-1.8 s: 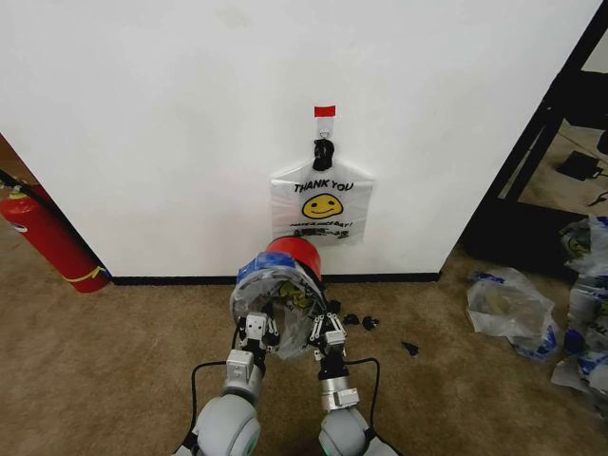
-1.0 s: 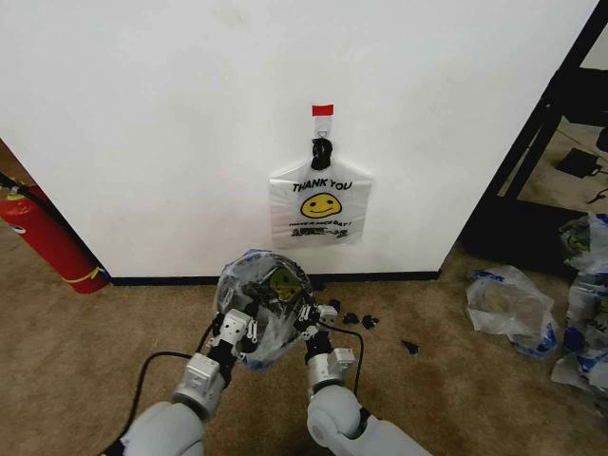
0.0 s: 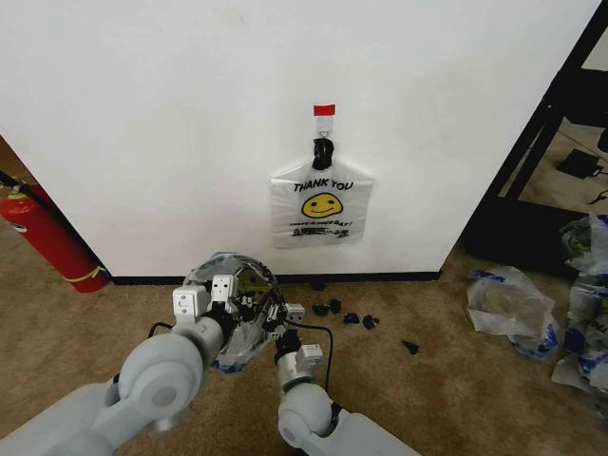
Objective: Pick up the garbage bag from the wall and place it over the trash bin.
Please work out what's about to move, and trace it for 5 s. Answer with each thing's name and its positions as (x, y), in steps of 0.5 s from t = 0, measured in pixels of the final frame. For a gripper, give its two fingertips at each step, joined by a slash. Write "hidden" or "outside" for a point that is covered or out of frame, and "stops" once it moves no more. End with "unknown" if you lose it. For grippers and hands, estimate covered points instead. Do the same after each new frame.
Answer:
red trash bin: (237, 304) (237, 300) (236, 300) (236, 303) (237, 306) (236, 306) (227, 308) stops
clear smiley-face plastic bag with blue handles: (235, 309) (237, 304) (235, 302) (235, 306) (236, 311) (234, 312) (226, 313) stops
robot's left gripper: (253, 294)/(253, 294) (238, 296)/(238, 296) (242, 298)/(242, 298) (268, 294)/(268, 294) (252, 289)/(252, 289) (238, 295)/(238, 295) (243, 299)/(243, 299) (229, 288)/(230, 288) (234, 305)/(234, 305) (227, 284)/(228, 284) (224, 295)/(224, 295)

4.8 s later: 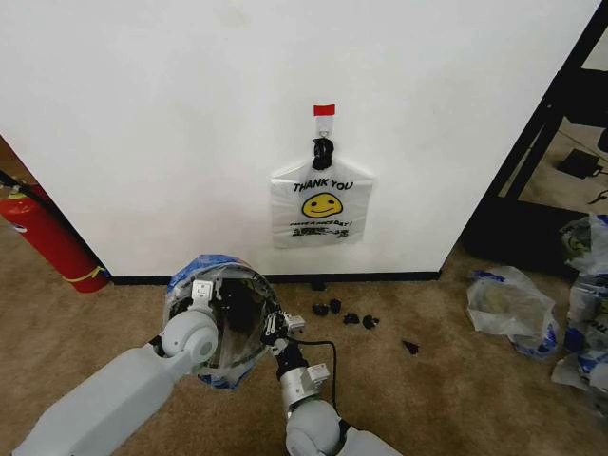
red trash bin: (223, 313) (226, 310) (229, 308) (244, 302) (283, 289) (309, 280) (312, 273) (309, 271) (310, 272) (307, 275) (304, 279)
clear smiley-face plastic bag with blue handles: (222, 318) (224, 315) (227, 312) (242, 306) (283, 293) (307, 284) (309, 279) (306, 277) (306, 276) (304, 278) (302, 282)
robot's left gripper: (221, 287)/(221, 287) (232, 292)/(232, 292) (230, 299)/(231, 299) (248, 306)/(249, 306) (271, 288)/(279, 290) (242, 298)/(270, 307) (239, 314)/(274, 322) (251, 322)/(279, 326) (258, 324)/(267, 325) (265, 322)/(265, 322) (255, 323)/(262, 324)
robot's right gripper: (269, 294)/(269, 294) (258, 297)/(258, 297) (272, 292)/(272, 292) (286, 285)/(286, 285) (328, 284)/(327, 284) (348, 286)/(348, 286) (353, 278)/(353, 278) (348, 280)/(348, 280) (349, 281)/(349, 281) (340, 297)/(339, 297) (337, 297)/(337, 297)

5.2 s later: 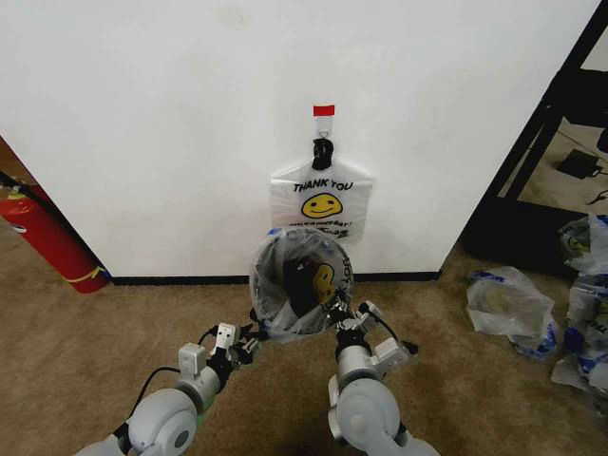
red trash bin: (303, 280) (299, 292) (295, 303) (292, 312) (292, 310) (292, 309) (293, 307) (295, 306) stops
clear smiley-face plastic bag with blue handles: (301, 283) (298, 295) (296, 308) (294, 317) (294, 318) (295, 318) (296, 316) (298, 316) stops
robot's left gripper: (252, 326)/(265, 329) (260, 323)/(288, 335) (198, 276)/(232, 284) (204, 247)/(238, 254) (249, 271)/(276, 280) (255, 275)/(274, 282) (267, 277)/(272, 279) (268, 274)/(268, 274) (262, 276)/(270, 280) (260, 279)/(280, 290) (258, 277)/(281, 290)

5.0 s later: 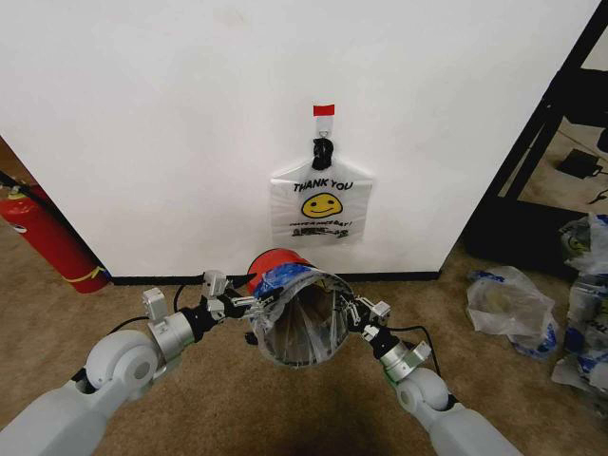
red trash bin: (297, 304) (296, 304) (296, 305) (292, 308) (287, 311) (283, 314) (290, 327) (297, 339) (307, 344) (319, 346) (322, 347)
clear smiley-face plastic bag with blue handles: (302, 314) (301, 315) (300, 316) (295, 319) (290, 321) (285, 324) (291, 332) (297, 339) (307, 342) (319, 344) (323, 345)
robot's left gripper: (258, 277)/(281, 290) (266, 279)/(280, 287) (270, 280)/(271, 281) (271, 281)/(271, 281) (261, 275)/(261, 275) (251, 265)/(252, 265) (193, 266)/(208, 269) (196, 288)/(228, 293) (196, 292)/(230, 298) (200, 293)/(234, 298) (198, 281)/(233, 285)
robot's right gripper: (337, 283)/(337, 283) (337, 283)/(337, 283) (336, 284)/(335, 285) (335, 285)/(335, 285) (329, 289)/(329, 289) (325, 291)/(325, 291) (330, 293)/(330, 293) (340, 321)/(339, 321) (342, 321)/(342, 321) (363, 336)/(349, 333) (387, 296)/(352, 291)

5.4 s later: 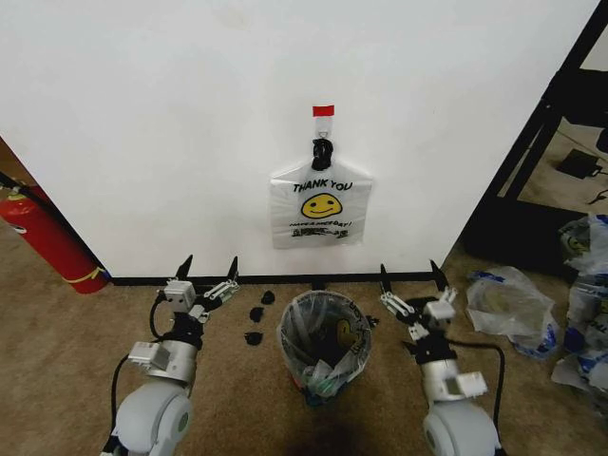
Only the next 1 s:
robot's left gripper: (190, 255)/(230, 256) (172, 247)/(216, 250) (164, 251)/(209, 255)
robot's right gripper: (432, 267)/(388, 271) (452, 299)/(406, 297) (447, 300)/(400, 297)

